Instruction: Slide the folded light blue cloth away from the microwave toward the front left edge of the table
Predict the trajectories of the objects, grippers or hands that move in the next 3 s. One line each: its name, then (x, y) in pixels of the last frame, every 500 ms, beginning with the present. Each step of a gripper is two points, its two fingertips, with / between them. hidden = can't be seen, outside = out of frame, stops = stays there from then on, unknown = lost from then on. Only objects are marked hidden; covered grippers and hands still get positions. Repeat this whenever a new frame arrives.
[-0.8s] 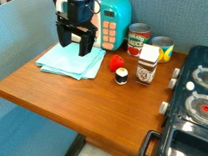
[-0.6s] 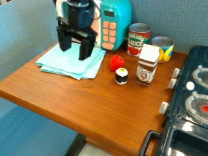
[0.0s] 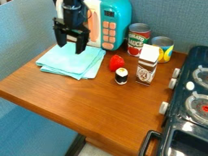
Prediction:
folded light blue cloth: (72, 61) (72, 61) (72, 61) (72, 61) (65, 70) (55, 81) (49, 88)
black robot gripper: (62, 46)/(79, 53) (58, 51)/(74, 58) (58, 55)/(74, 61) (58, 58)/(74, 64) (49, 67)/(66, 74) (39, 77)/(56, 86) (33, 83)/(50, 92)

